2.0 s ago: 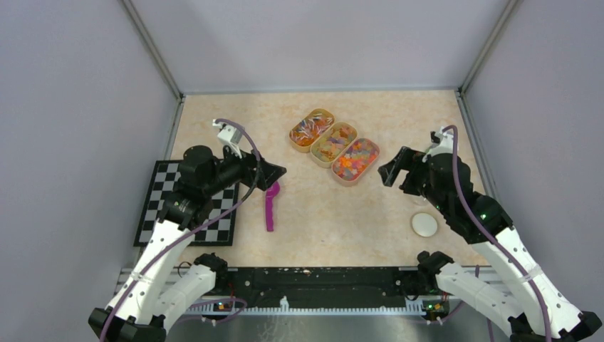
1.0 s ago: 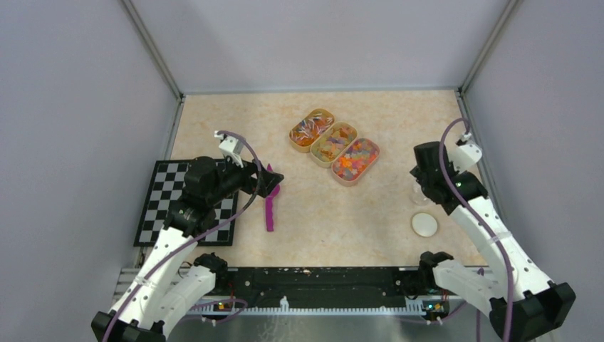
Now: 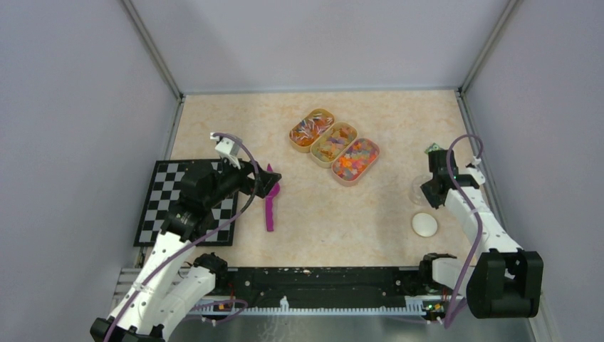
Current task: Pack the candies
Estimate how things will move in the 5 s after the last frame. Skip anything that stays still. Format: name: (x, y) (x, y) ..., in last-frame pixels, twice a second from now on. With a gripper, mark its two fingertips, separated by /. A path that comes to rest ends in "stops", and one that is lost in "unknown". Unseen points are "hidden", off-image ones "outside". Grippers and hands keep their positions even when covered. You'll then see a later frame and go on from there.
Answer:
purple plastic scoop: (272, 197) (272, 197) (272, 197) (272, 197) (272, 197) (272, 197) (272, 197) (272, 197) (272, 197) (269, 197) (277, 183)
clear plastic jar: (421, 192) (406, 187) (387, 182) (363, 193) (348, 206) (341, 212) stops
robot's left gripper: (259, 165)/(280, 174) (259, 165)/(279, 174) (257, 166)/(278, 174) (251, 165)/(274, 171) (244, 166)/(268, 169) (241, 166)/(265, 169) (231, 166)/(257, 167) (228, 165)/(254, 166) (228, 166)/(254, 167) (229, 166)/(255, 167) (232, 159)/(257, 161)
robot's right gripper: (430, 194)/(433, 199) (425, 198)/(425, 198) (403, 187)/(403, 187) (366, 196)/(366, 196) (354, 205)/(354, 205) (346, 200)/(353, 199) (305, 179)/(323, 180) (268, 164)/(287, 166) (263, 172)/(276, 172) (276, 178)/(278, 178) (286, 165)/(288, 166)

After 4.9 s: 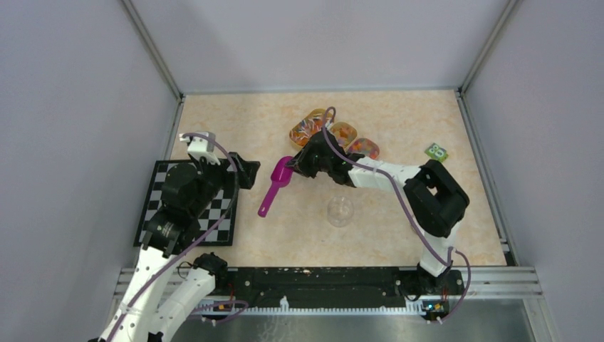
purple plastic scoop: (277, 183) (277, 183) (286, 171) (291, 165) (292, 164) (294, 164) (298, 169) (303, 174) (310, 173) (309, 170) (303, 167)
robot's left gripper: (232, 160)/(258, 162) (252, 155)/(275, 169) (262, 156)/(282, 173) (274, 159)/(291, 176) (276, 160)/(290, 176) (284, 162)/(288, 167) (287, 164)/(292, 168) (291, 168)/(295, 172) (292, 175)/(296, 179) (289, 169)/(301, 182) (287, 162)/(301, 178)
robot's right gripper: (286, 165)/(288, 167) (286, 170)/(287, 172) (297, 159)/(297, 161) (299, 156)/(299, 159) (301, 157)/(302, 159) (303, 156)/(303, 164) (324, 160)/(333, 165) (310, 183)/(319, 162) (300, 172)/(302, 167) (296, 172)/(299, 166) (298, 165)/(302, 159)

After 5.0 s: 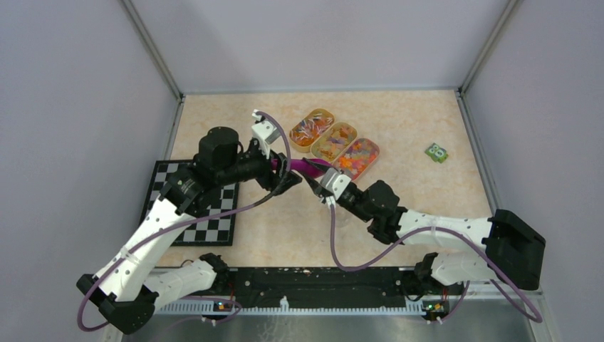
purple plastic scoop: (303, 167) (302, 168) (300, 169) (302, 170) (307, 168) (315, 166) (323, 163) (328, 162) (328, 162) (331, 164) (335, 166)
robot's left gripper: (287, 162)/(301, 178) (289, 159)/(303, 174) (293, 165)/(297, 169) (293, 166)/(297, 171) (298, 159)/(302, 163) (312, 154)/(316, 158) (322, 151)/(326, 155) (325, 152)/(329, 156) (326, 153)/(330, 157) (328, 154)/(332, 158) (331, 156)/(334, 159)
robot's right gripper: (298, 165)/(302, 159) (296, 168)/(300, 162) (296, 169)/(300, 163) (303, 181)/(319, 162) (353, 157)/(376, 149) (380, 127)/(392, 129) (375, 136)/(382, 138) (377, 140)/(381, 141) stops

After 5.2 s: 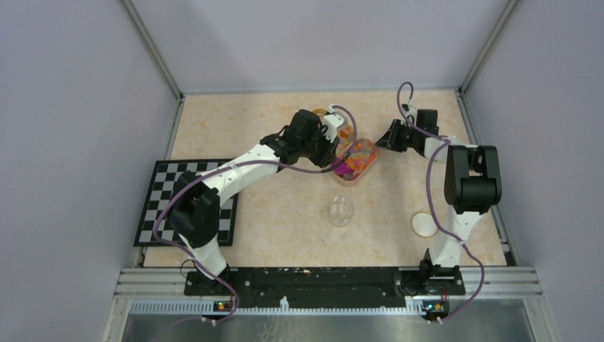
purple plastic scoop: (336, 166) (340, 167) (341, 168) (339, 170) (339, 169) (339, 166) (335, 165) (328, 156) (328, 167) (323, 194) (319, 212)
robot's left gripper: (331, 156)/(335, 160) (335, 158)/(339, 161) (336, 161)/(340, 165) (329, 177)/(333, 180) (328, 178)/(332, 181) (326, 175)/(330, 178) (317, 178)/(321, 182) (310, 172)/(314, 176) (306, 173)/(310, 177) (302, 212)/(305, 216) (299, 218)/(303, 222)
robot's right gripper: (375, 145)/(377, 145) (375, 146)/(377, 146) (375, 146)/(376, 146) (375, 146)/(376, 146) (375, 146)/(376, 146) (372, 143)/(376, 145) (373, 131)/(381, 134) (375, 122)/(389, 127) (378, 126)/(393, 131) (380, 130)/(396, 134) (381, 132)/(398, 135)

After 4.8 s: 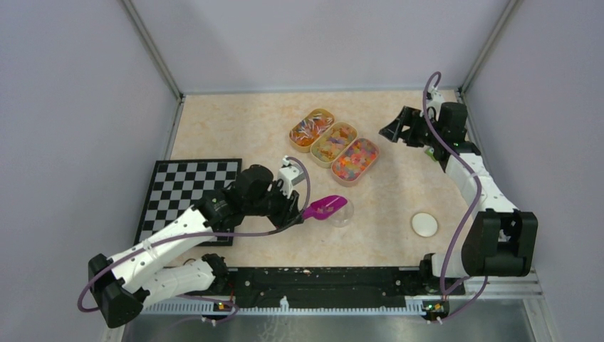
purple plastic scoop: (320, 210) (318, 215) (317, 217) (317, 216) (320, 214) (322, 213) (335, 203) (338, 184) (343, 161) (336, 159) (335, 170)
robot's left gripper: (299, 216)/(303, 220) (300, 219)/(303, 222) (303, 219)/(307, 222) (305, 216)/(309, 219) (309, 214)/(313, 217) (309, 213)/(314, 217) (308, 208)/(310, 215) (310, 193)/(313, 199) (323, 168)/(327, 173) (321, 162)/(326, 165) (325, 169)/(329, 173)
robot's right gripper: (381, 131)/(398, 134) (380, 136)/(396, 139) (379, 138)/(395, 142) (379, 139)/(395, 143) (379, 141)/(395, 145) (378, 142)/(394, 146) (376, 142)/(390, 147) (377, 141)/(392, 145) (379, 136)/(395, 140) (378, 133)/(392, 137) (376, 142)/(386, 146)

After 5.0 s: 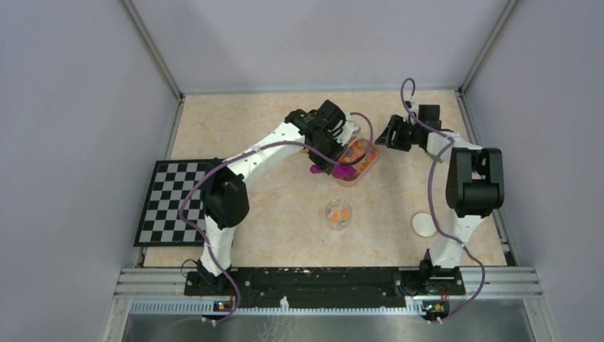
purple plastic scoop: (335, 171) (339, 169) (343, 166) (345, 165) (345, 165) (346, 163) (344, 154) (338, 146) (329, 152) (327, 153) (324, 156)
robot's left gripper: (325, 169)/(329, 173) (328, 168)/(332, 171) (333, 165)/(337, 168) (334, 168)/(338, 171) (332, 172)/(336, 176) (328, 177)/(331, 180) (327, 176)/(330, 180) (322, 160)/(326, 164) (313, 167)/(317, 170) (311, 167)/(315, 171) (306, 176)/(310, 179)
robot's right gripper: (376, 142)/(386, 146) (373, 143)/(381, 145) (370, 145)/(376, 147) (370, 145)/(374, 146) (370, 145)/(374, 146) (370, 145)/(373, 146) (371, 144)/(374, 145) (374, 145)/(374, 145) (375, 137)/(376, 137) (370, 136)/(377, 135) (370, 125)/(388, 126)

